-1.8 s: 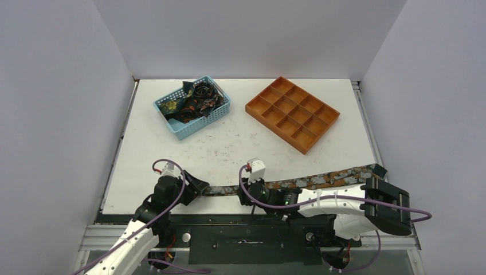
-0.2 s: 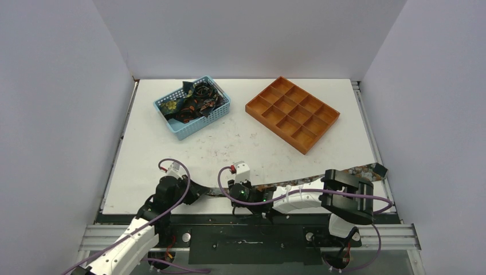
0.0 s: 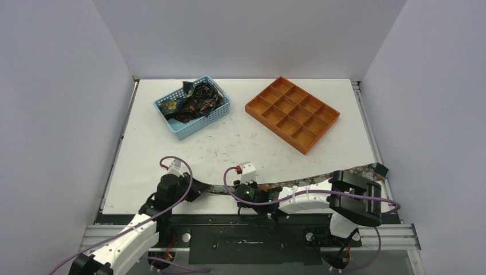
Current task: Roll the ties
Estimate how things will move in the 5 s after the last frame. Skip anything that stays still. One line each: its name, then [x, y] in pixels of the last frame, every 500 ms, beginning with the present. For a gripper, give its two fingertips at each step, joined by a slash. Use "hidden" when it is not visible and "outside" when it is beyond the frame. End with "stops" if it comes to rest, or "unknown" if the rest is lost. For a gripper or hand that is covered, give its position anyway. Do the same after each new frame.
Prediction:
robot's left gripper: [210, 187]/[210, 187] [212, 183]/[212, 183] [209, 180]/[209, 180] [207, 183]/[210, 181] [201, 184]/[206, 180] [202, 183]/[206, 180] [202, 183]/[206, 179] [203, 177]/[204, 177] [212, 183]/[212, 183] [207, 182]/[207, 182] [205, 181]/[205, 181]
robot's right gripper: [236, 194]/[240, 193] [256, 182]/[264, 182] [272, 177]/[281, 179] [249, 174]/[260, 172] [250, 181]/[254, 180] [251, 183]/[251, 183] [251, 186]/[255, 185] [246, 182]/[257, 179] [245, 183]/[254, 180] [228, 184]/[233, 182] [219, 184]/[220, 184]

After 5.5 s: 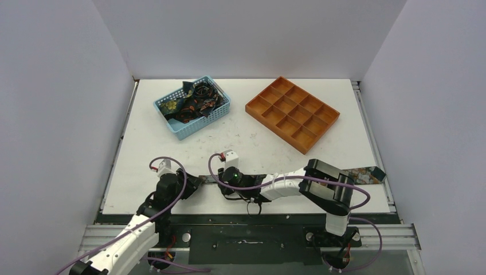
orange and grey patterned tie: [294, 180] [294, 180] [294, 180] [294, 180] [294, 180] [294, 180] [292, 180] [289, 179] [285, 179] stops
robot's left gripper: [197, 183]/[201, 180] [196, 184]/[202, 178] [194, 182]/[202, 176] [198, 178]/[203, 173] [201, 176]/[201, 176] [201, 177]/[201, 177] [200, 178]/[200, 178] [201, 176]/[202, 176] [194, 173]/[194, 173] [200, 170]/[200, 170] [211, 168]/[211, 168]
robot's right gripper: [219, 184]/[220, 183] [218, 174]/[220, 173] [222, 175]/[223, 175] [222, 174]/[224, 173] [222, 174]/[223, 173] [218, 178]/[219, 177] [219, 179]/[220, 179] [212, 177]/[212, 177] [210, 176]/[210, 176] [205, 176]/[205, 176] [206, 177]/[206, 177]

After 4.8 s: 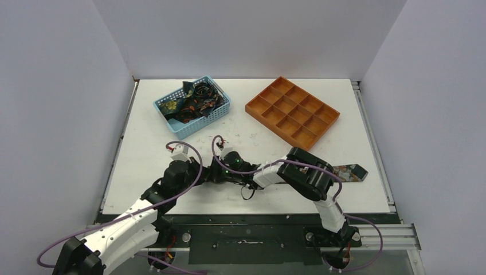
robot's left gripper: [210, 169]/[210, 169] [206, 167]/[206, 167] [204, 168]/[204, 168] [205, 166]/[205, 166] [207, 168]/[207, 168] [209, 171]/[209, 171] [205, 170]/[205, 170] [217, 174]/[217, 174] [223, 179]/[226, 179] [221, 175]/[231, 177] [201, 180]/[207, 178]
robot's right gripper: [203, 177]/[204, 176] [208, 178]/[209, 177] [217, 175]/[221, 174] [216, 175]/[218, 174] [206, 179]/[206, 179] [202, 182]/[203, 181] [210, 177]/[212, 177] [237, 170]/[240, 170] [247, 171]/[250, 171] [242, 174]/[251, 172] [223, 177]/[232, 176]

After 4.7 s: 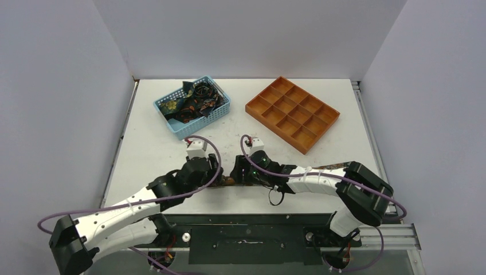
robot's left gripper: [212, 169]/[222, 169] [202, 181]/[206, 179] [205, 181]/[207, 180] [202, 180]/[203, 180] [217, 200]/[217, 200] [218, 192]/[218, 192] [216, 189]/[216, 189] [217, 190]/[217, 190] [211, 185]/[212, 184] [195, 179]/[205, 172] [199, 185]/[207, 178]
robot's right gripper: [231, 174]/[241, 172] [222, 178]/[228, 177] [224, 181]/[229, 179] [215, 159]/[221, 157] [213, 165]/[217, 163] [210, 170]/[213, 168] [210, 175]/[213, 173] [218, 163]/[227, 160] [228, 172]/[239, 170] [223, 177]/[231, 176] [222, 180]/[228, 180]

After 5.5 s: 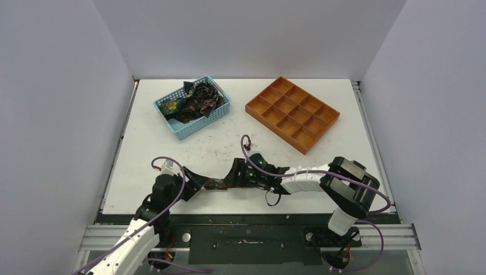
robot's right gripper: [224, 181]/[233, 181] [221, 183]/[228, 184] [221, 182]/[222, 182] [218, 182]/[218, 182] [219, 183]/[220, 183] stops

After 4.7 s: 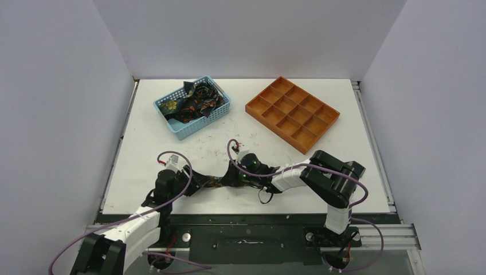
orange and grey patterned tie: [285, 179] [285, 179] [283, 179] [282, 179] [279, 179] [277, 179] [275, 179] [275, 179] [278, 179] stops
robot's left gripper: [205, 182]/[210, 179] [209, 180]/[209, 180] [206, 179]/[206, 179] [205, 182]/[205, 182] [205, 180]/[205, 180] [210, 177]/[211, 177] [212, 176]/[212, 176] [213, 176]/[213, 176] [211, 172]/[211, 172] [209, 174]/[209, 174] [208, 175]/[208, 175]
robot's right gripper: [222, 181]/[222, 180] [222, 180]/[223, 180] [225, 178]/[231, 176] [219, 179]/[219, 178] [218, 180]/[218, 180] [213, 180]/[213, 180] [208, 180]/[208, 180] [204, 181]/[205, 181] [209, 176]/[215, 175] [218, 179]/[221, 179] [220, 180]/[220, 180]

